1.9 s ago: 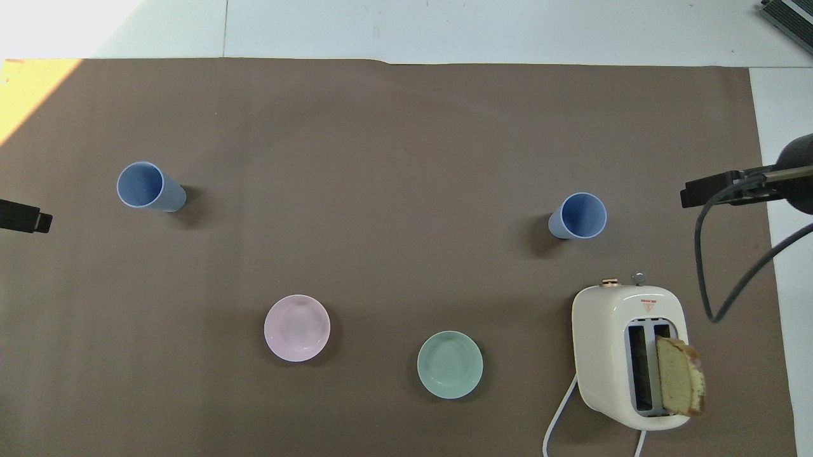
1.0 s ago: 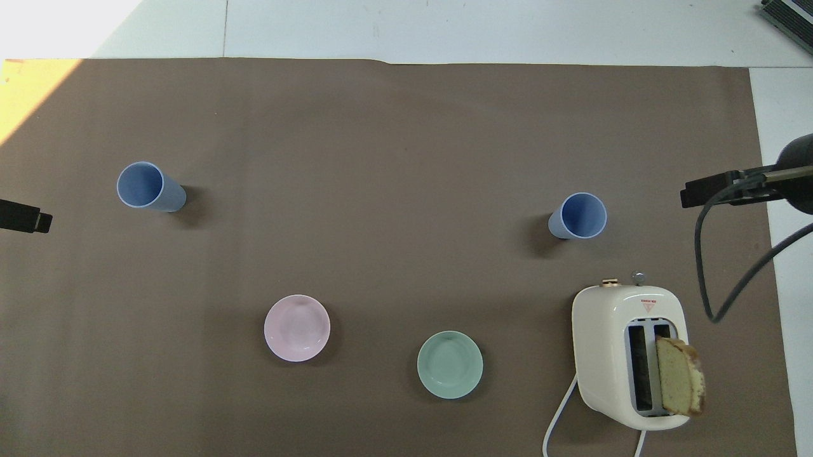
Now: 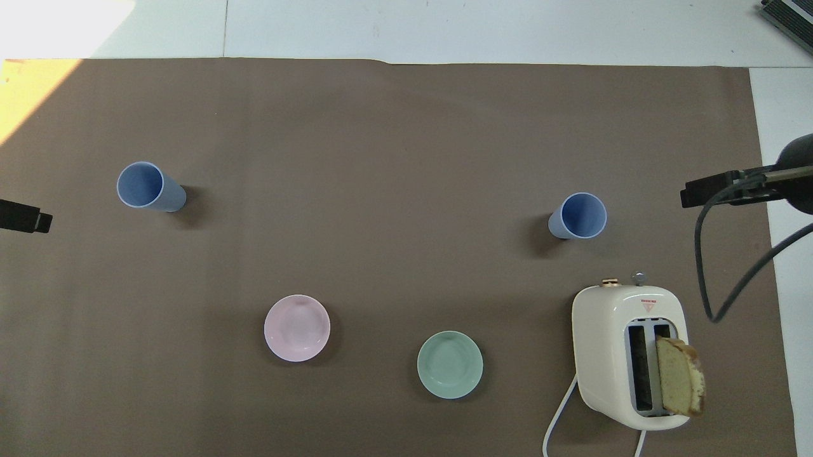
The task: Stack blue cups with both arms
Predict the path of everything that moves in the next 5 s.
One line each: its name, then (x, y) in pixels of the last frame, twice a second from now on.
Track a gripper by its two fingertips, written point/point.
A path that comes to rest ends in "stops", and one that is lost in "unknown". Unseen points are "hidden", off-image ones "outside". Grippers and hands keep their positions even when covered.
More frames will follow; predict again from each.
blue cup: (151, 187) (151, 187) (151, 187) (151, 187) (151, 187) (151, 187) (151, 187) (148, 177) (219, 183) (341, 214) (373, 234)
robot's left gripper: (53, 222)/outside (54, 222)/outside (60, 210)/outside (89, 173)/(28, 165) (115, 159)/(62, 151) (140, 180)/(95, 174) (144, 182)/(128, 180) (140, 169)/(137, 168) (246, 177)/(243, 177) (335, 216)/(332, 216) (363, 226)/(351, 226)

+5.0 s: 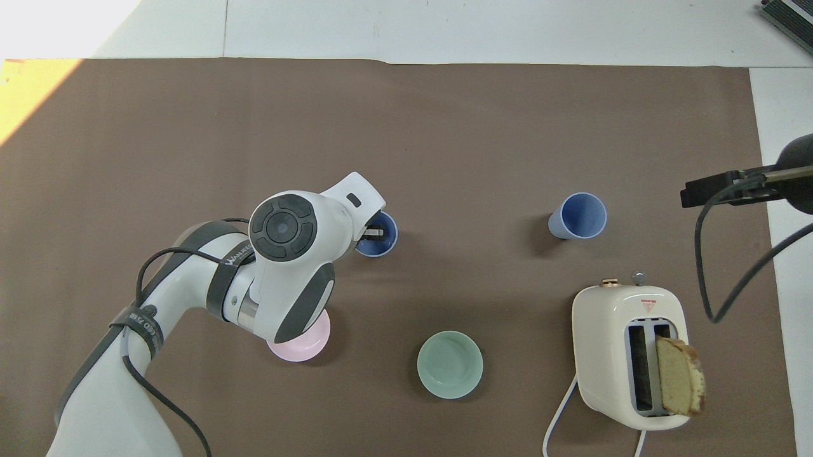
blue cup: (578, 216) (578, 216) (578, 216) (578, 216) (578, 216) (578, 216) (576, 220) (567, 218) (532, 207) (486, 212) (396, 228)
robot's left gripper: (363, 226)/(352, 226) (339, 199)/(291, 202) (199, 192)/(139, 189) (83, 199)/(18, 194) (70, 202)/(3, 196) stops
robot's right gripper: (758, 191)/(688, 198) (758, 191)/(688, 198) (759, 192)/(689, 198) (715, 207)/(654, 212) (645, 213)/(597, 218) (625, 215)/(580, 220) (601, 218)/(592, 220) (590, 215)/(588, 215) (528, 211)/(525, 211) (447, 238)/(444, 238) (404, 232)/(401, 232)

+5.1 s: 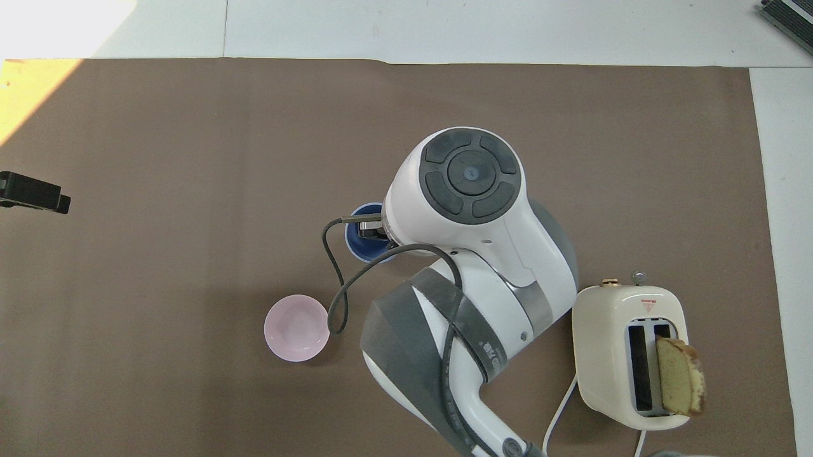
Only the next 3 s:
robot's right gripper: (400, 232)/(398, 232) (397, 231)/(394, 231) (400, 234)/(398, 234) (419, 232)/(387, 232) (503, 207)/(444, 210) (666, 192)/(595, 197) (724, 186)/(653, 187)

